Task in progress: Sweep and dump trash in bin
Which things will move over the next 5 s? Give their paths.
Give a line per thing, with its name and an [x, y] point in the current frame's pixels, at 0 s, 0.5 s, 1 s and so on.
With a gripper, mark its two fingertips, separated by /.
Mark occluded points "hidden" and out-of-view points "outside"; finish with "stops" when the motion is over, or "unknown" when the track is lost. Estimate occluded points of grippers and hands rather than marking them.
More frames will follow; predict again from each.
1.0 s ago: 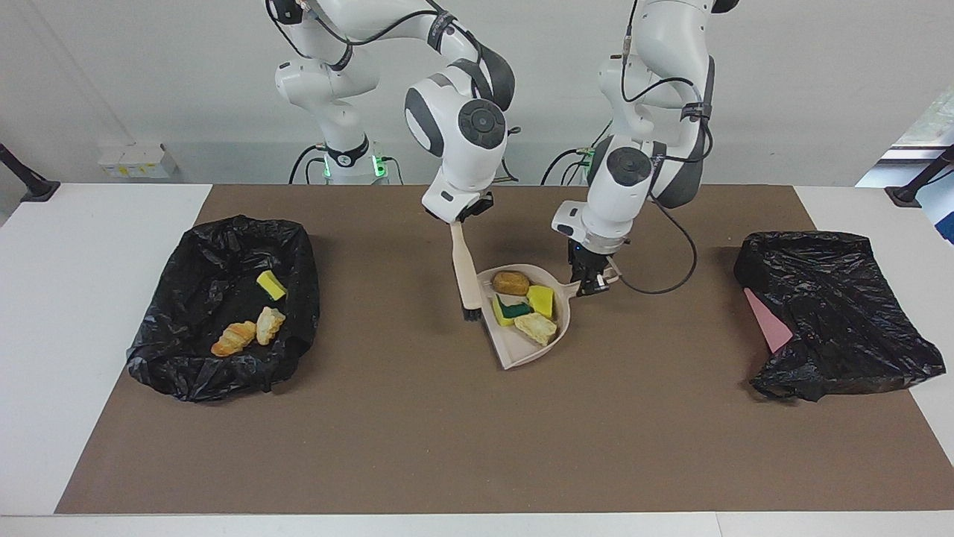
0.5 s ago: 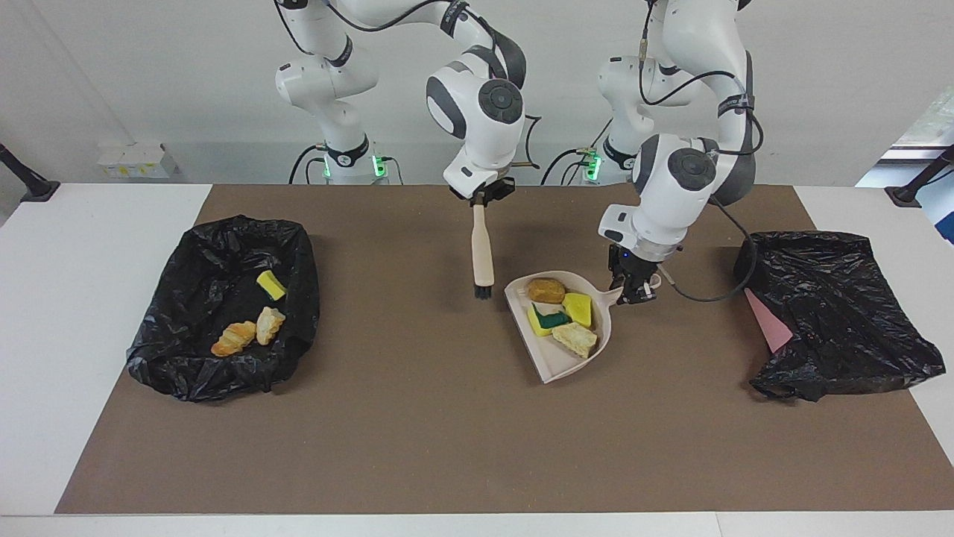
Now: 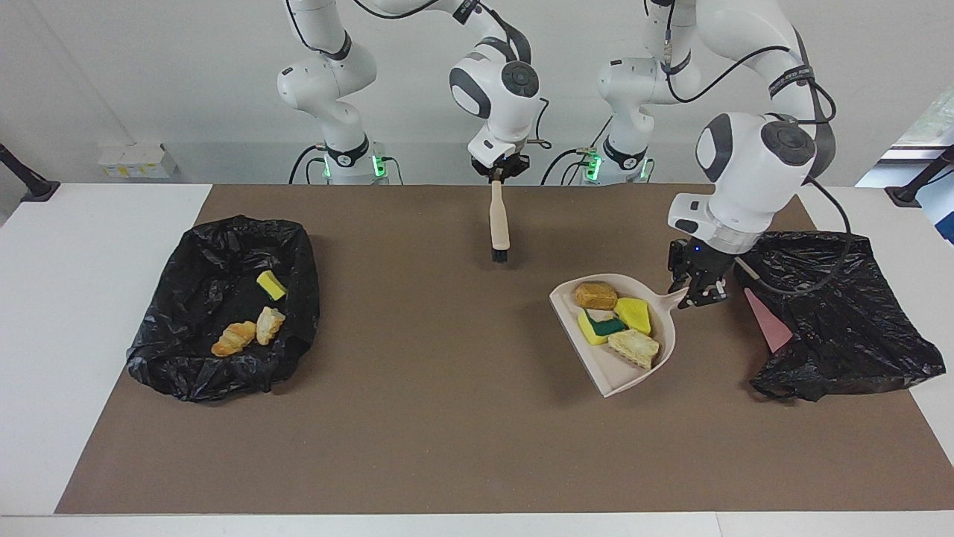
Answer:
beige dustpan: [616, 331] [696, 315] [779, 287] [847, 271] [885, 272] [912, 258] [910, 258] [850, 283] [770, 300] [679, 302] [596, 292]
brown bread roll: [596, 295] [671, 278] [750, 253] [818, 236] [834, 246] [806, 296] [793, 298] [793, 298] hidden [793, 298] [793, 298]
yellow sponge: [634, 313] [713, 299] [792, 272] [860, 256] [883, 264] [858, 292] [866, 303] hidden [866, 303] stops
green and yellow sponge: [601, 325] [680, 309] [759, 281] [826, 268] [849, 278] [840, 315] [847, 333] stops
pale bread slice: [634, 348] [716, 334] [797, 305] [864, 289] [865, 307] [808, 334] [808, 334] [808, 334] hidden [808, 334] [808, 334]
robot's left gripper: [675, 294]/[684, 306] [753, 281]/[764, 294] [841, 255]/[852, 267] [921, 233]/[932, 245] outside outside outside [918, 230]/[932, 242] [823, 244]/[838, 255] [704, 238]/[720, 246] [605, 224]/[621, 228]
robot's right gripper: [491, 181]/[501, 182] [487, 172]/[496, 172] [487, 175]/[496, 175] [486, 176]/[497, 175] [477, 179]/[501, 180] [424, 179]/[452, 182] [365, 178]/[406, 182] [334, 177]/[382, 181] [291, 184]/[342, 190] [274, 185]/[326, 191] [248, 183]/[300, 189]

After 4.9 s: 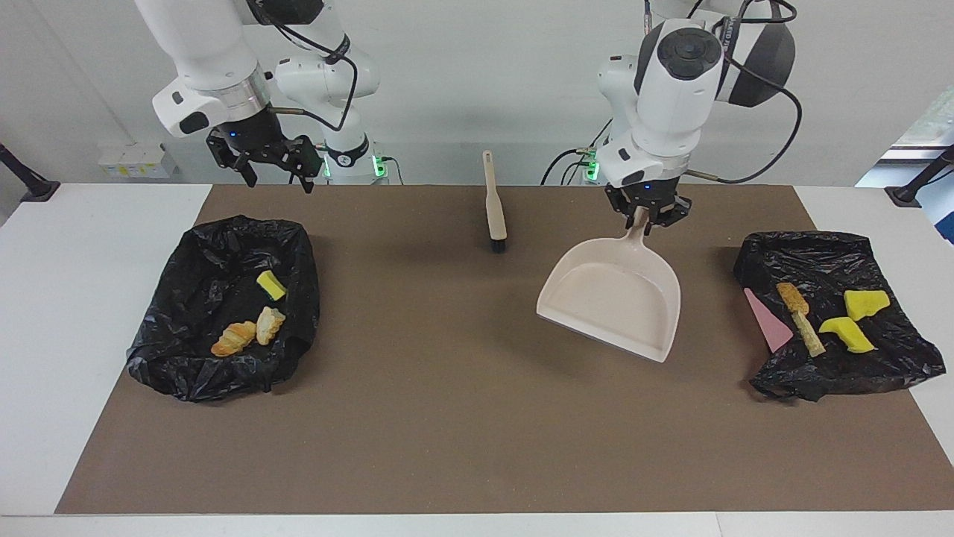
beige dustpan: [613, 292] [554, 292] [521, 314] [499, 326] stops
robot's left gripper: [628, 226]/[644, 231] [562, 232]/[577, 235] [515, 267]/[529, 269] [497, 276]/[511, 278] [500, 269]/[535, 273] [561, 266]/[607, 267] [639, 274]/[685, 272] [705, 257]/[756, 261] [730, 236]/[783, 240] [733, 211]/[786, 214] [730, 197]/[784, 200]

